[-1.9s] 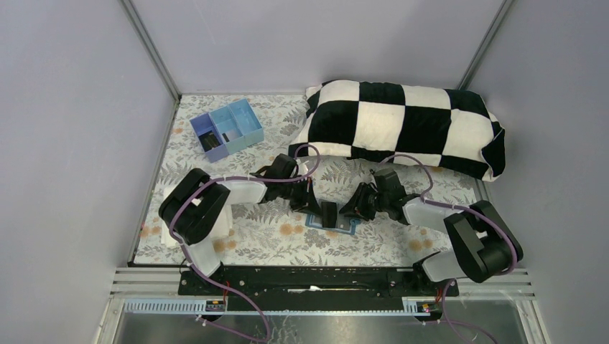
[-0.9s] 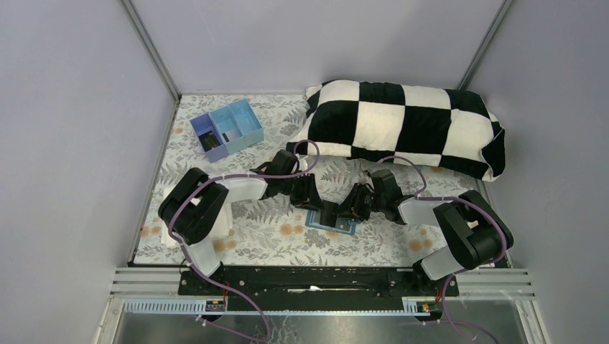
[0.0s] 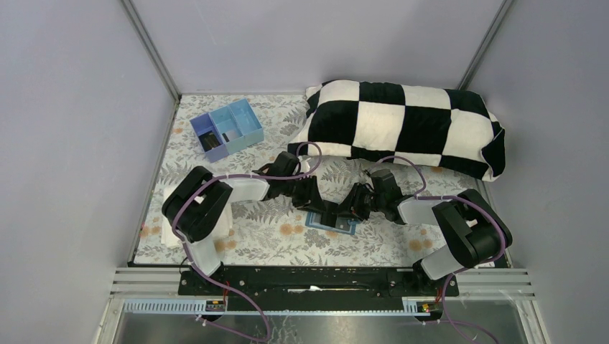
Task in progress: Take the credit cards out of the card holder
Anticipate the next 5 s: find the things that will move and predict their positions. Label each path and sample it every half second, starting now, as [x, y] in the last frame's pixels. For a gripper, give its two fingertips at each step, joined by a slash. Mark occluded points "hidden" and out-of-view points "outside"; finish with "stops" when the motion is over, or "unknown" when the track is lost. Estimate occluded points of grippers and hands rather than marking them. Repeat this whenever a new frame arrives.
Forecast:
black credit card: [329, 214] [306, 189] [283, 164] [264, 143] hidden hidden hidden hidden hidden [209, 141] [209, 141]
robot's left gripper: [322, 212]/[327, 211] [328, 215]/[330, 214] [321, 198]/[321, 198] [251, 134]/[251, 134] [206, 125]/[206, 125] [204, 131]/[204, 131] [207, 135]/[207, 135] [207, 142]/[215, 138] [246, 130]/[260, 127] [300, 200]/[317, 198] [313, 210]/[330, 207]
robot's right gripper: [333, 211]/[338, 215] [333, 211]/[338, 215] [333, 211]/[339, 215] [335, 206]/[345, 211] [337, 206]/[348, 212] [337, 207]/[348, 213] [336, 206]/[347, 212] [336, 205]/[347, 212] [336, 205]/[348, 212] [332, 197]/[343, 203] [333, 204]/[344, 210]

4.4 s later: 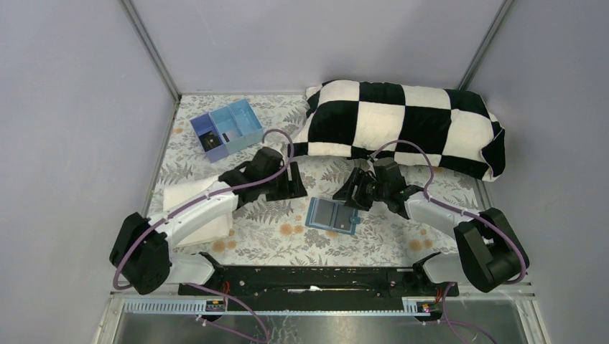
blue card holder: [332, 216] [332, 217] [332, 217] [333, 217] [333, 218] [334, 218] [334, 219] [334, 219] [335, 219] [342, 220] [349, 220]
black credit card: [343, 218] [343, 218] [343, 218] [343, 219] [344, 220] [345, 220] [345, 220] [345, 220] [346, 220] [354, 220] [361, 220]
robot's left gripper: [288, 195]/[306, 192] [313, 208]/[329, 205] [317, 209]/[333, 207] [319, 211]/[336, 208] [314, 211]/[331, 208] [323, 213]/[339, 210] [320, 208]/[339, 206] [319, 210]/[337, 209] [321, 211]/[339, 209] [333, 212]/[349, 208] [346, 210]/[359, 206]
robot's right gripper: [332, 197]/[344, 203] [333, 204]/[344, 209] [335, 208]/[345, 214] [335, 210]/[346, 216] [335, 210]/[346, 216] [335, 210]/[346, 216] [335, 210]/[346, 216] [336, 210]/[347, 216] [336, 211]/[347, 217] [338, 211]/[349, 217] [350, 205]/[363, 211]

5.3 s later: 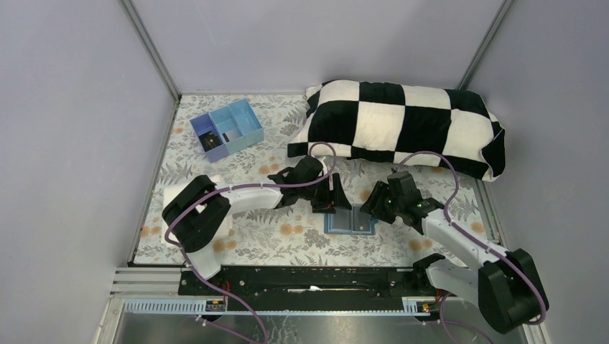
robot's left gripper: [336, 211]/[351, 207] [330, 216]/[346, 212] [335, 216]/[349, 213] [346, 215]/[359, 210] [346, 210]/[359, 206] [353, 220]/[365, 214] [351, 219]/[364, 215] [347, 217]/[359, 214] [345, 215]/[356, 212] stops
robot's right gripper: [360, 209]/[372, 214] [359, 210]/[370, 214] [356, 207]/[366, 212] [362, 209]/[374, 214] [371, 199]/[380, 202] [365, 214]/[369, 216] [364, 213]/[368, 215] [362, 211]/[365, 212] stops

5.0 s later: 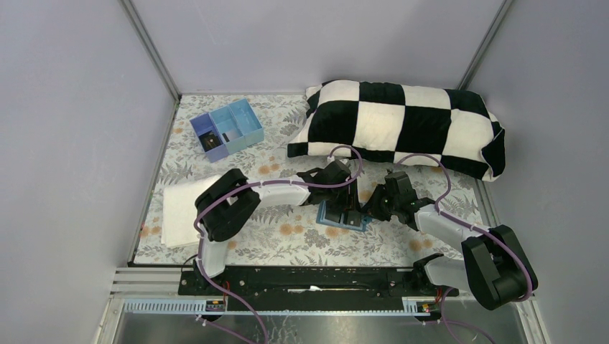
black credit card: [353, 215] [351, 214] [346, 213] [341, 212] [341, 214] [341, 214] [341, 214] [341, 214] [343, 214] [333, 203] [268, 142]
robot's left gripper: [344, 210]/[359, 210] [345, 210]/[345, 210] [338, 210]/[338, 210] [335, 209]/[335, 209] [335, 211]/[335, 211] [335, 214]/[340, 214] [331, 212]/[342, 212] [332, 212]/[344, 212] [339, 215]/[344, 214] [336, 208]/[336, 208] [261, 139]/[261, 139]
robot's right gripper: [361, 211]/[364, 212] [361, 211]/[364, 212] [361, 211]/[364, 212] [360, 213]/[363, 214] [352, 218]/[355, 219] [349, 218]/[352, 219] [349, 217]/[352, 218] [349, 217]/[352, 218] [349, 217]/[352, 218] [351, 216]/[357, 218] [350, 199]/[366, 204]

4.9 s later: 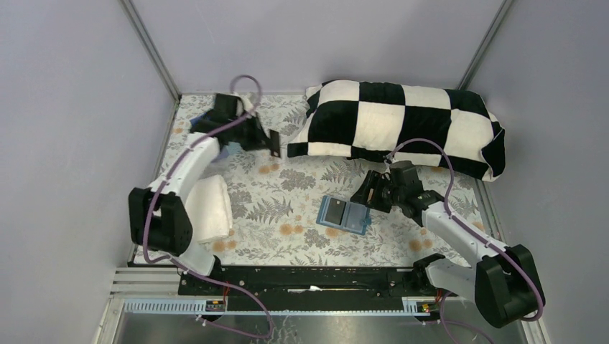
black credit card: [275, 143] [222, 136] [208, 134] [209, 138] hidden [209, 141] stops
robot's left gripper: [274, 146]/[274, 146] [216, 132]/[216, 132] [206, 128]/[206, 128] [204, 140]/[211, 134] [199, 120]/[208, 114] [294, 178]/[303, 176] [328, 210]/[333, 209] [330, 213]/[330, 213] [333, 212]/[333, 212] [329, 215]/[330, 215] [326, 211]/[331, 211]
robot's right gripper: [350, 199]/[366, 203] [349, 202]/[365, 206] [349, 201]/[364, 206] [349, 202]/[364, 206] [348, 202]/[364, 207] [343, 202]/[349, 206] [344, 213]/[346, 215] stops

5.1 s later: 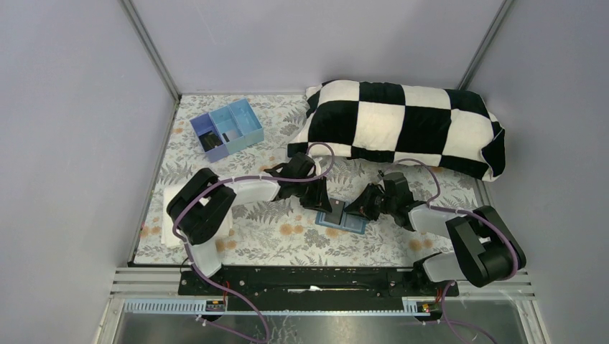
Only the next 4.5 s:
black credit card: [334, 211] [337, 212] [338, 212] [340, 212] [343, 212] [343, 212] [343, 212] [346, 214] [352, 217] [355, 218]
robot's right gripper: [344, 209]/[347, 211] [343, 209]/[346, 212] [344, 210]/[347, 212] [346, 210]/[349, 212] [349, 210]/[352, 212] [349, 211]/[352, 214] [350, 213]/[350, 213] [355, 216]/[355, 216] [360, 218]/[360, 218] [362, 218]/[362, 218]

